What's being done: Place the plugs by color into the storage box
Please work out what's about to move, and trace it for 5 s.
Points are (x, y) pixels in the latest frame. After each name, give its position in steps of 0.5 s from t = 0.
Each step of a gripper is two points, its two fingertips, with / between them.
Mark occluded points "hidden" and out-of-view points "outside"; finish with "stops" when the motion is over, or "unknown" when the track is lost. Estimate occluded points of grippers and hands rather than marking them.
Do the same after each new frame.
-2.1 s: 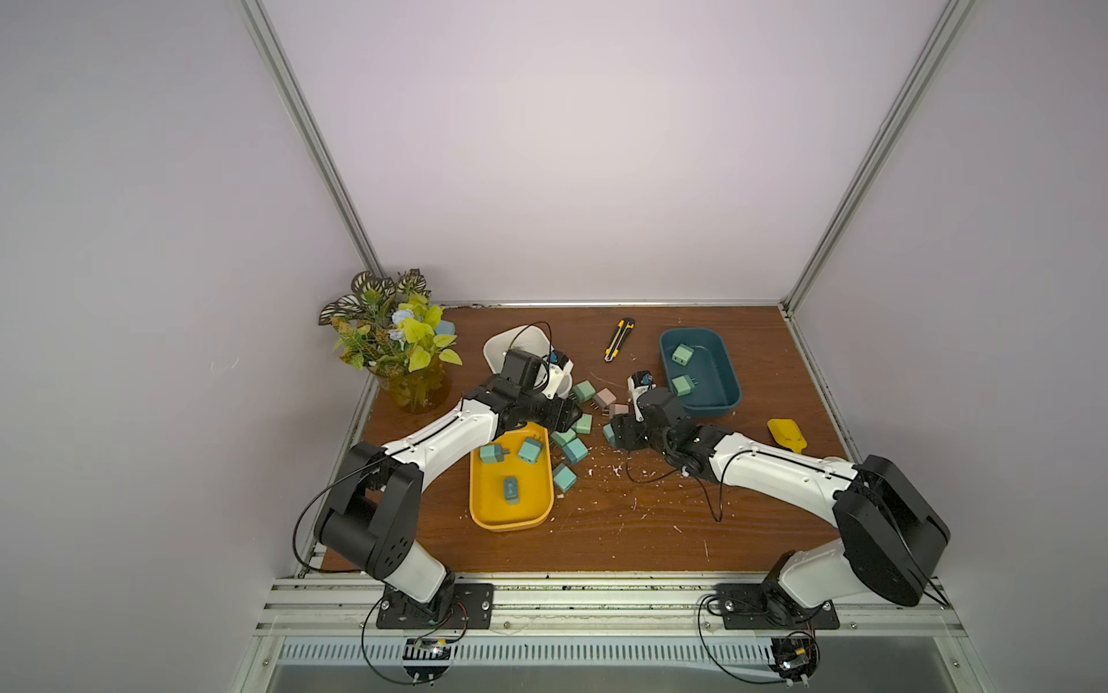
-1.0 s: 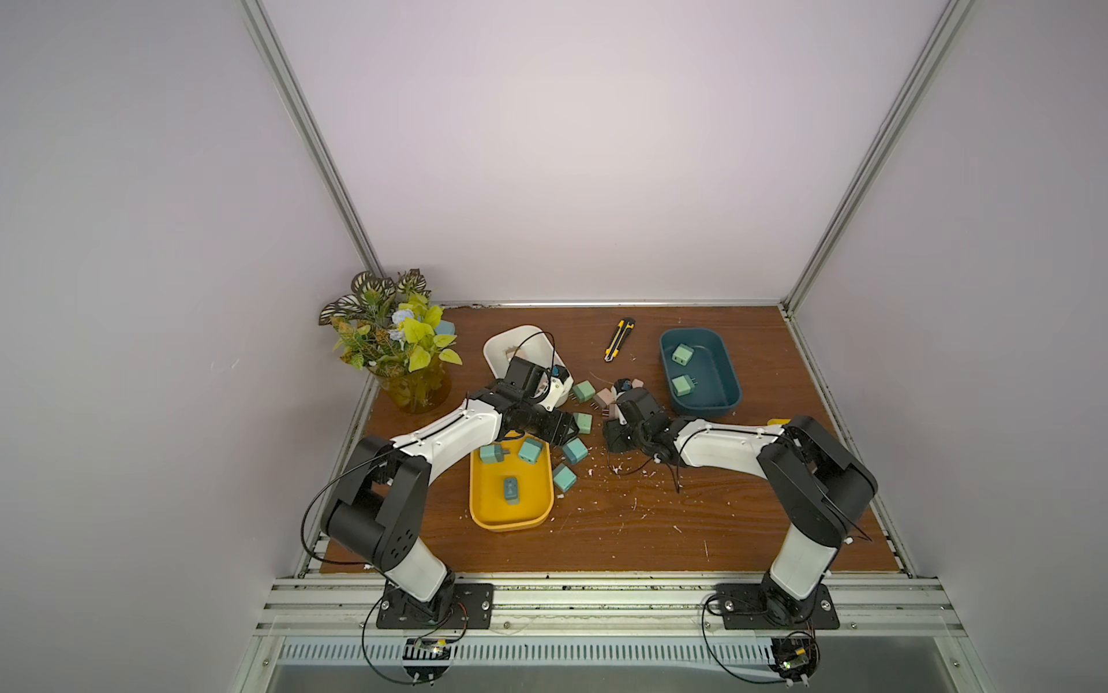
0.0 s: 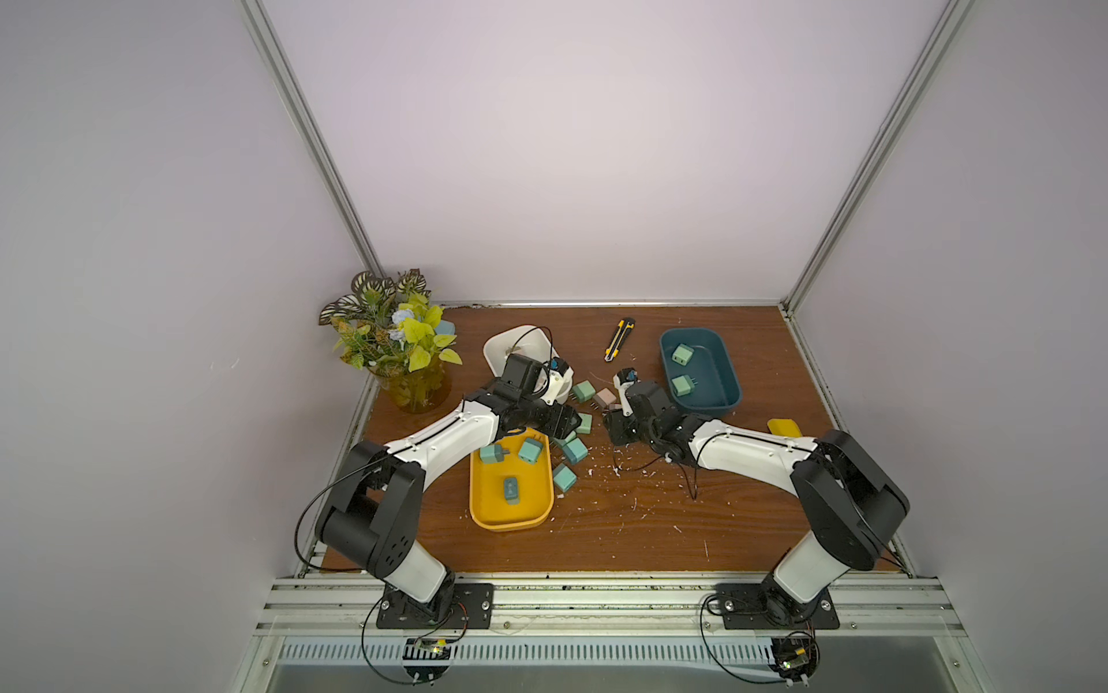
blue plug: (611, 426) (601, 432) (555, 448) (530, 474) (528, 490) stops
left gripper: (568, 437)/(580, 419) (559, 434)/(571, 414) (528, 437)/(540, 417) (510, 435)/(522, 413) (508, 432)/(520, 410) (513, 434)/(525, 411) (521, 436)/(532, 413) (538, 428)/(549, 405) (556, 411)/(564, 390) stops
right gripper: (613, 442)/(606, 421) (605, 450)/(595, 429) (562, 470)/(548, 451) (540, 489)/(524, 471) (541, 494)/(524, 474) (549, 485)/(534, 464) (561, 474)/(550, 451) (575, 452)/(566, 430) (578, 433)/(571, 411) stops

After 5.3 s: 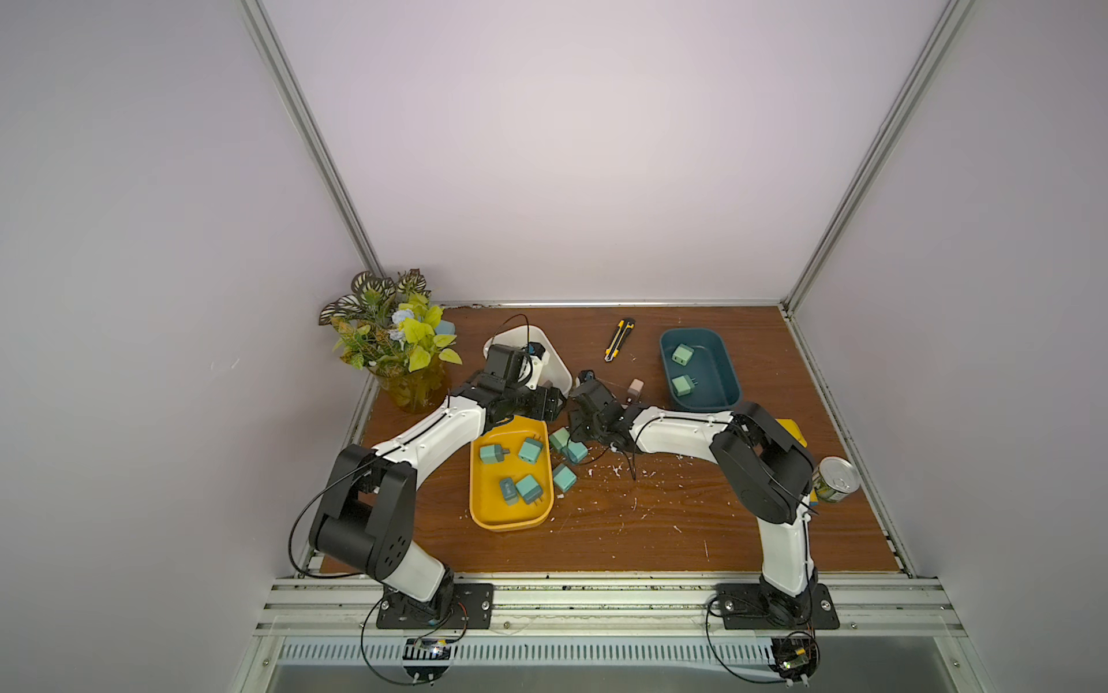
left gripper: (554, 419)/(563, 398) (554, 419)/(564, 398) (559, 422)/(570, 401) (566, 426)/(578, 407) (607, 427)/(621, 408) (640, 423)/(655, 404) (653, 415)/(667, 396) (653, 413)/(667, 394) (644, 425)/(661, 406) (629, 437)/(646, 418) (612, 451)/(627, 431)
right gripper: (575, 438)/(570, 416) (578, 440)/(573, 419) (591, 439)/(585, 417) (604, 435)/(599, 412) (657, 414)/(655, 390) (695, 395)/(696, 372) (702, 381)/(706, 360) (701, 370)/(707, 347) (680, 397)/(683, 372) (667, 417)/(666, 392) (653, 432)/(650, 408)

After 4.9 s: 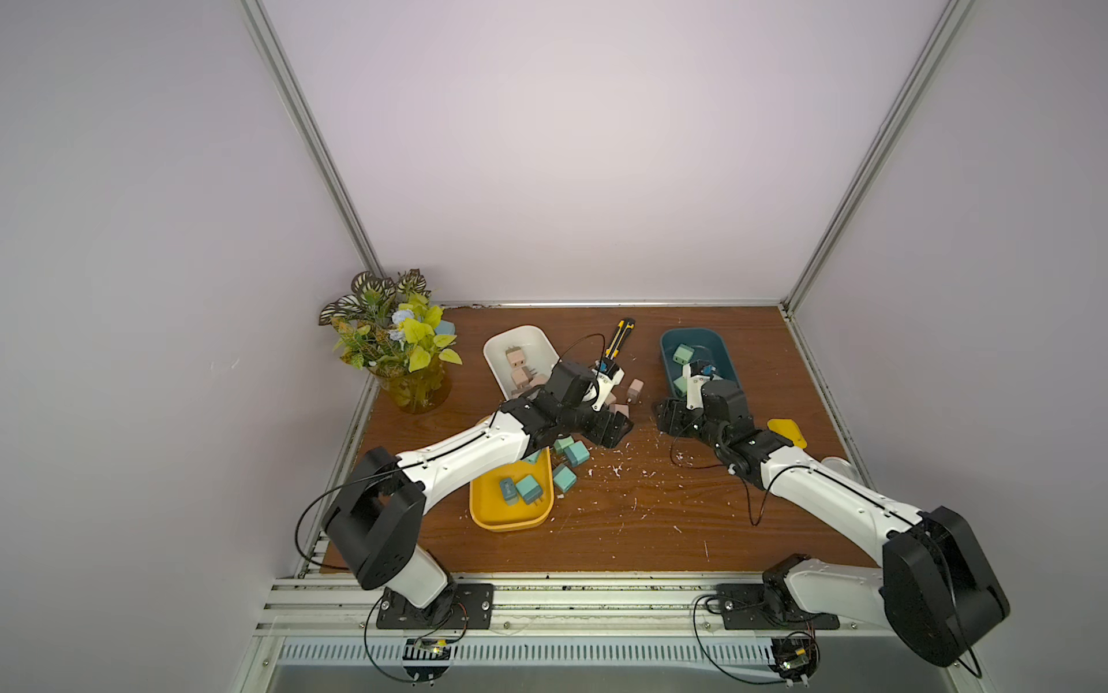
left gripper: (616, 447)/(632, 428) (594, 466)/(609, 444) (590, 475)/(606, 452) (590, 480)/(604, 457) (588, 478)/(602, 455) (587, 476)/(599, 454) (587, 475)/(601, 454) (576, 481)/(590, 459) (576, 480)/(591, 459) stops
right gripper: (658, 430)/(654, 405) (635, 442)/(630, 418) (630, 449)/(625, 423) (623, 452)/(618, 426) stops

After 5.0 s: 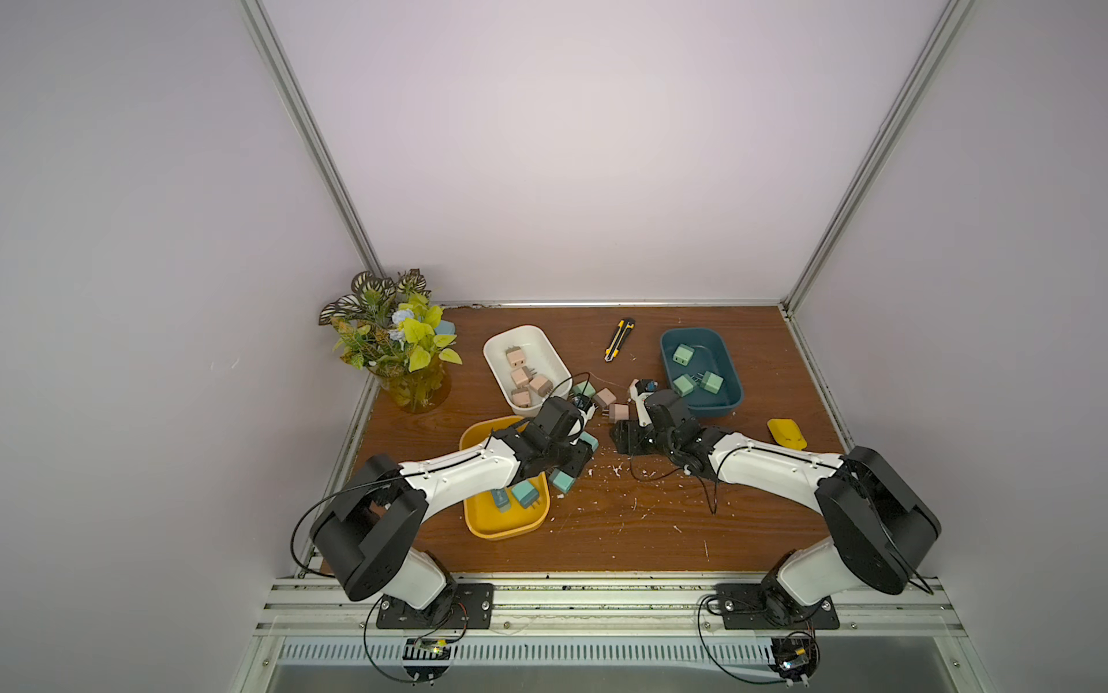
blue plug: (587, 444) (576, 433) hidden hidden (511, 475) stops
left gripper: (576, 475)/(594, 450) (566, 470)/(583, 442) (542, 478)/(556, 450) (518, 476)/(530, 449) (522, 475)/(534, 448) (529, 469)/(541, 442) (544, 457)/(556, 433) (556, 445)/(566, 423) (556, 445)/(568, 423) (558, 446)/(570, 424) (551, 444)/(561, 419)
right gripper: (618, 452)/(611, 428) (615, 456)/(602, 431) (592, 457)/(578, 435) (576, 461)/(563, 440) (578, 466)/(563, 445) (585, 485)/(569, 464) (580, 509)/(561, 489) (576, 506)/(557, 487) (577, 506)/(560, 487) (585, 505)/(568, 487) (586, 502)/(569, 483)

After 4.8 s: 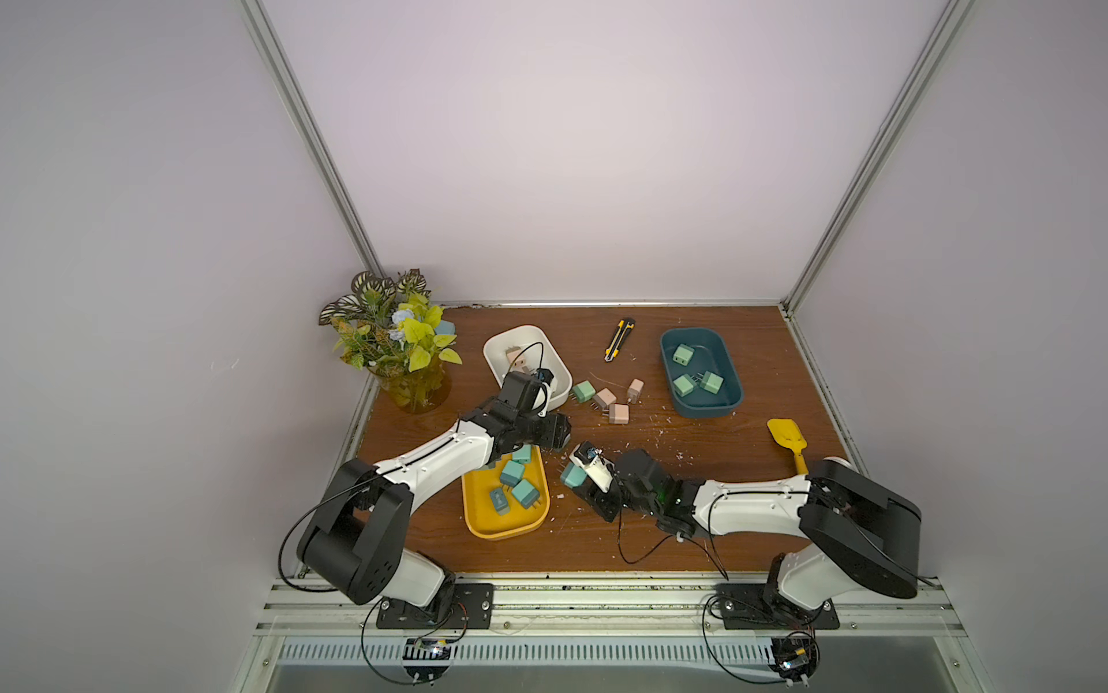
blue plug: (573, 475) (554, 468) (524, 486) (495, 502) stops
blue plug: (499, 501) (499, 501) hidden hidden (516, 518) stops
left gripper: (559, 447)/(570, 424) (533, 437)/(544, 409) (515, 446)/(527, 419) (499, 454)/(511, 428) (507, 452)/(519, 425) (524, 452)/(536, 427) (547, 444)/(556, 419) (563, 433)/(573, 413) (564, 438)/(576, 418) (569, 444)/(581, 423) (565, 451)/(579, 430)
right gripper: (592, 504)/(575, 485) (575, 499)/(557, 480) (546, 515)/(527, 498) (519, 530)/(499, 515) (546, 516)/(527, 497) (585, 484)/(569, 463) (604, 464)/(592, 437) (609, 466)/(597, 437) stops

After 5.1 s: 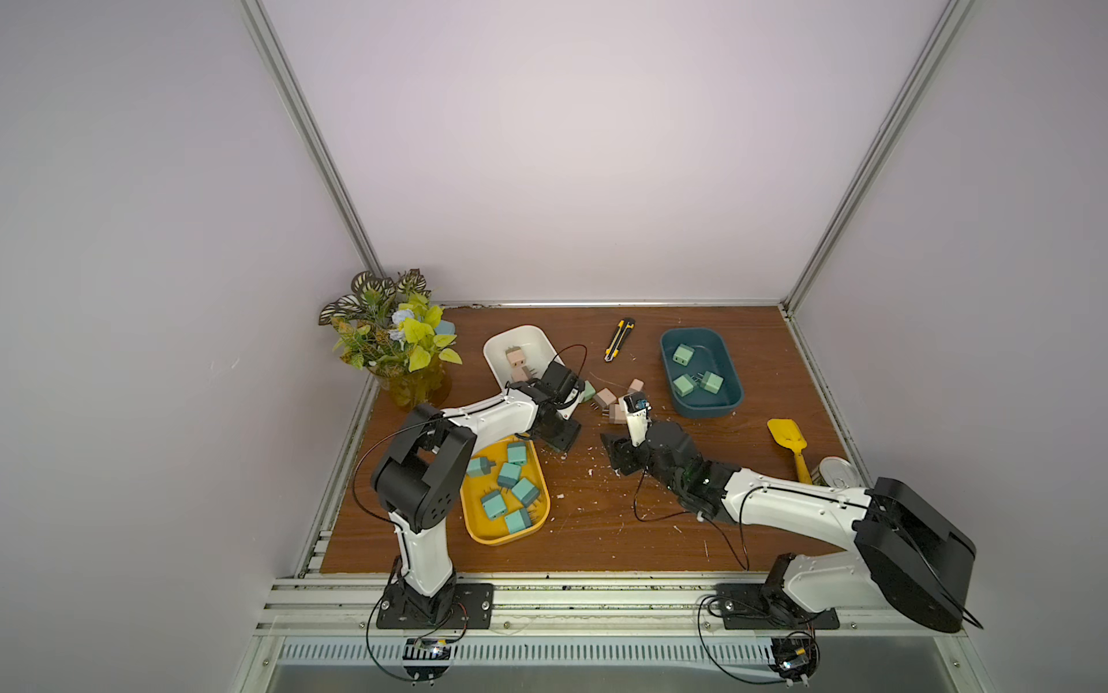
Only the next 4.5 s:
left gripper: (564, 452)/(578, 431) (563, 451)/(577, 430) (583, 416)/(597, 397) (630, 373)/(643, 356) (671, 384)/(684, 364) (679, 394)/(694, 374) (688, 404)/(703, 383) (660, 410)/(675, 389) (614, 416)/(627, 392) (576, 421)/(589, 397)
right gripper: (616, 471)/(602, 442) (618, 470)/(606, 440) (635, 459)/(623, 430) (678, 437)/(673, 409) (713, 441)/(710, 413) (716, 448)/(711, 419) (718, 455)/(713, 426) (703, 450)/(697, 421) (679, 438)/(673, 410) (654, 426)/(648, 400)

